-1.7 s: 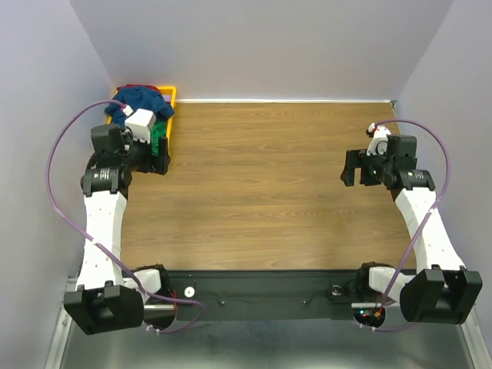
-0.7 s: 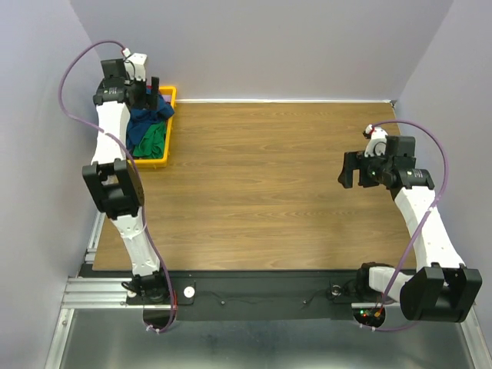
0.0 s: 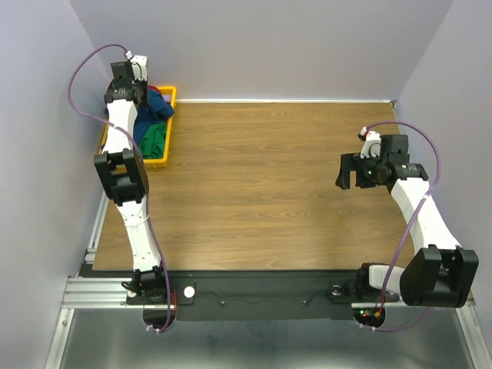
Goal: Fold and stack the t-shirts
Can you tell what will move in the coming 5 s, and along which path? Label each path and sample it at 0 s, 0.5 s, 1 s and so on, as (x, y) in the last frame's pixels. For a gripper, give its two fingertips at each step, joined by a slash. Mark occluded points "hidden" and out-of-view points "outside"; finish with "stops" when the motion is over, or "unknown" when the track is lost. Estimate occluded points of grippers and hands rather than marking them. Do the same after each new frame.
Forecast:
dark blue t-shirt: (141, 114) (141, 114) (141, 114) (142, 113) (144, 103) (224, 115) (259, 174) (244, 178) (244, 178) (247, 171) (250, 168)
robot's left gripper: (140, 101)/(144, 101) (132, 94)/(148, 96) (134, 99)/(146, 101) (143, 102)/(143, 102) (139, 53)/(139, 53) (222, 45)/(222, 45) (196, 157)/(203, 160) (199, 161)/(208, 168) (203, 136)/(215, 142) (208, 146)/(213, 148) (216, 140)/(216, 140)
robot's right gripper: (337, 182)/(360, 180) (337, 182)/(360, 179) (337, 182)/(360, 180) (336, 183)/(359, 180) (335, 183)/(358, 180) (337, 172)/(359, 169) (330, 177)/(350, 174) (319, 184)/(332, 185) (304, 185)/(315, 186) (305, 173)/(305, 173) (306, 148)/(319, 149)

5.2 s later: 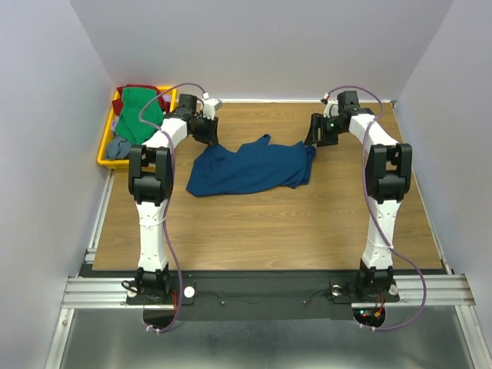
dark blue t-shirt: (251, 168) (251, 168) (250, 166) (249, 164) (251, 187) (253, 201) (253, 201) (255, 207) (250, 202) (246, 197) (245, 197)
robot's left gripper: (214, 142)/(218, 143) (211, 146)/(216, 148) (214, 147)/(214, 147) (202, 149)/(202, 149) (188, 223)/(188, 228) (205, 176)/(209, 186) (201, 187)/(202, 188) (208, 211)/(208, 211) (204, 163)/(204, 163) (200, 158)/(204, 167) (183, 161)/(190, 169)
robot's right gripper: (305, 144)/(316, 145) (300, 142)/(307, 143) (300, 145)/(300, 145) (312, 140)/(312, 140) (321, 218)/(327, 206) (305, 172)/(317, 168) (315, 172)/(317, 172) (336, 189)/(336, 189) (336, 223)/(337, 222) (302, 142)/(314, 138) (276, 146)/(288, 146)

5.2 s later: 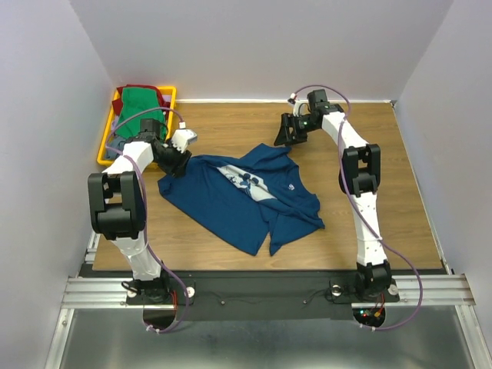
dark blue t-shirt: (245, 197) (245, 197) (266, 198) (281, 198) (281, 196) (282, 194) (266, 99) (264, 70) (276, 164) (275, 204) (275, 202)
robot's left gripper: (177, 167)/(186, 175) (174, 168)/(183, 174) (189, 168)/(197, 175) (197, 142)/(206, 149) (200, 148)/(208, 154) (207, 151)/(207, 151) (185, 39)/(185, 39) (167, 59)/(167, 59) (197, 194)/(197, 199) (191, 193)/(194, 208) (196, 181)/(200, 185)
robot's right gripper: (274, 145)/(284, 145) (277, 160)/(277, 160) (333, 163)/(333, 163) (341, 149)/(341, 149) (341, 144)/(341, 144) (342, 136)/(342, 136) (372, 53)/(372, 53) (384, 47)/(384, 47) (352, 197)/(362, 175) (342, 172)/(353, 153) (318, 165)/(325, 161)

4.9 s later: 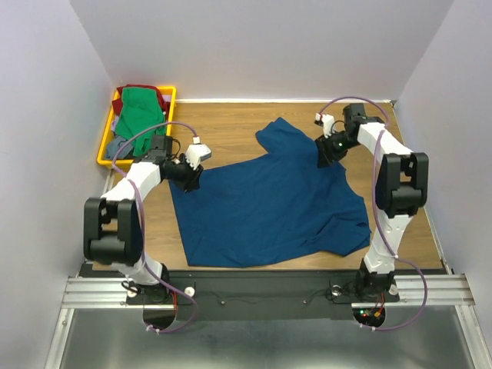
dark blue t-shirt: (275, 204) (275, 189) (276, 166) (276, 166) (276, 166) (276, 166) (277, 167) (278, 171) stops
robot's left gripper: (195, 182)/(199, 187) (202, 161)/(204, 162) (199, 132)/(208, 138) (199, 152)/(208, 161) (200, 164)/(209, 173) (200, 163)/(209, 172) (200, 164)/(208, 172) (205, 176)/(211, 185) (219, 179)/(222, 189) (207, 183)/(210, 193) (203, 197)/(203, 197)
robot's right gripper: (319, 166)/(325, 162) (324, 155)/(331, 152) (323, 147)/(338, 141) (349, 187)/(364, 183) (348, 196)/(360, 194) (351, 202)/(351, 202) (325, 245)/(325, 239) (328, 228)/(333, 219) (338, 210)/(343, 208) stops

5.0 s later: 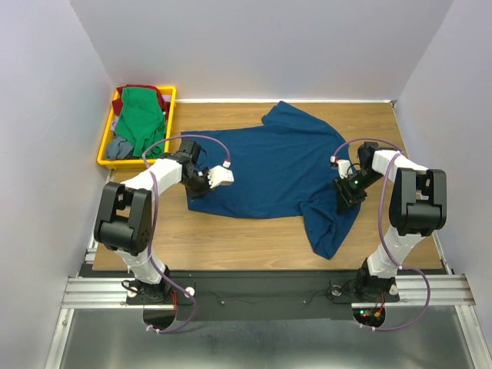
dark blue t-shirt: (278, 171) (278, 171) (278, 171) (278, 172) (277, 175) (277, 179) stops
robot's left gripper: (204, 197)/(204, 197) (206, 183)/(208, 192) (208, 189)/(209, 192) (202, 200)/(202, 200) (188, 233)/(187, 239) (242, 189)/(241, 198) (325, 237)/(325, 248) (332, 233)/(334, 245) (327, 240)/(328, 245) (321, 244)/(321, 244) (299, 258)/(298, 261)
robot's right gripper: (340, 213)/(345, 211) (340, 213)/(345, 211) (340, 213)/(346, 211) (340, 213)/(346, 211) (346, 224)/(351, 220) (345, 211)/(349, 208) (343, 218)/(347, 217) stops

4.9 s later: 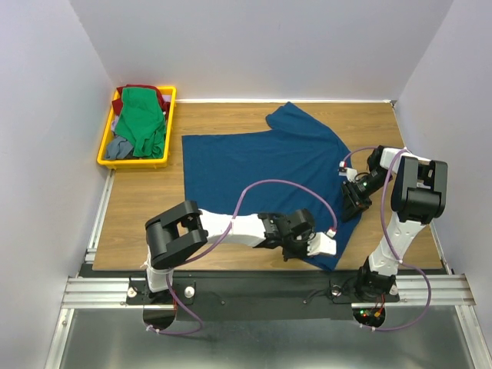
dark blue t-shirt: (277, 182) (277, 182) (277, 182) (270, 169) (266, 165) stops
robot's left gripper: (303, 257)/(303, 257) (294, 254)/(294, 260) (270, 193)/(272, 196) (253, 164)/(255, 166) stops
robot's right gripper: (343, 220)/(346, 220) (346, 215)/(350, 214) (351, 210)/(355, 209) (346, 160)/(352, 160) (345, 185)/(352, 186) (341, 204)/(348, 204) (343, 205)/(345, 205) (344, 201)/(346, 202) (341, 201)/(345, 201) (340, 206)/(346, 205) (342, 207)/(342, 207)

